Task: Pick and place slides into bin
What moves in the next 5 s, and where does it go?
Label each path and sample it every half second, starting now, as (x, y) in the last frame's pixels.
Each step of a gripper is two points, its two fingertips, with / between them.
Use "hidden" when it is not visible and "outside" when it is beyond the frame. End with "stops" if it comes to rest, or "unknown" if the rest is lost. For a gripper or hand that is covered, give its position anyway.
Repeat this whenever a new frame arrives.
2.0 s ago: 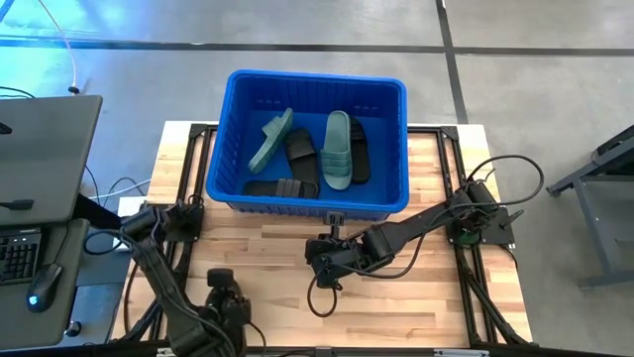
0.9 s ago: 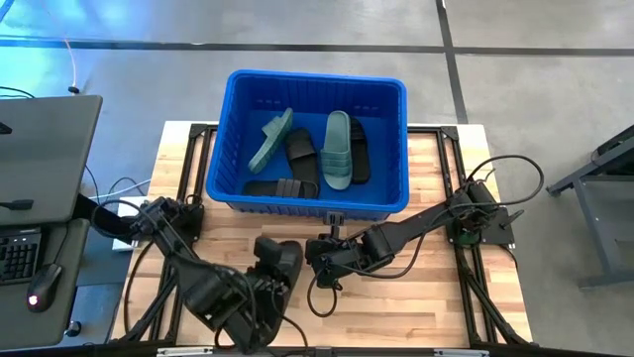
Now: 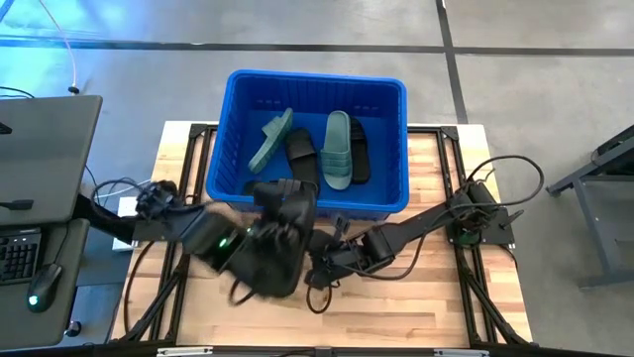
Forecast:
black slide sandal: (290, 239) (297, 229) (298, 220) (299, 208) (297, 183) (295, 174) stops
robot's left gripper: (300, 214)/(300, 214) (308, 200)/(308, 200) (308, 199)/(308, 199) (307, 176)/(307, 176) (304, 146)/(304, 146) (295, 153)/(295, 155) (298, 153)/(297, 163) (295, 155)/(292, 169) (237, 182)/(230, 199) (215, 245)/(203, 258) (224, 275)/(211, 285)
robot's right gripper: (306, 247)/(306, 246) (309, 248)/(309, 248) (321, 244)/(321, 244) (356, 236)/(356, 236) (359, 236)/(359, 236) (359, 237)/(359, 237) (359, 238)/(359, 237) (361, 244)/(361, 244) (372, 246)/(372, 246) (391, 259)/(391, 259) (377, 262)/(377, 262)

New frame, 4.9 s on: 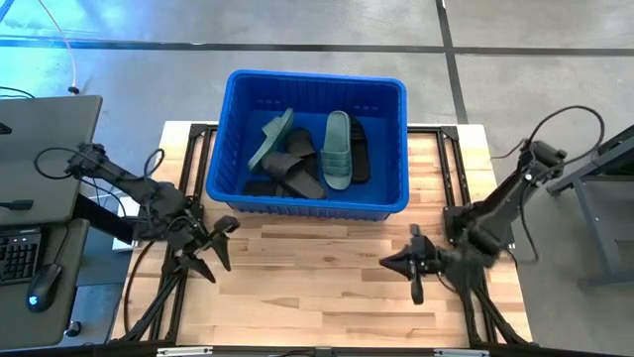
robot's left gripper: (227, 272)/(214, 283) (198, 264)/(186, 274) (178, 247)/(167, 259) (178, 245)/(168, 257) (188, 250)/(177, 262) (172, 253)/(162, 264) (189, 255)/(178, 267) (208, 252)/(197, 264) (231, 249)/(222, 261) stops
robot's right gripper: (380, 264)/(380, 264) (394, 242)/(394, 241) (406, 234)/(406, 234) (413, 224)/(413, 224) (419, 223)/(419, 223) (417, 224)/(417, 224) (413, 226)/(413, 226) stops

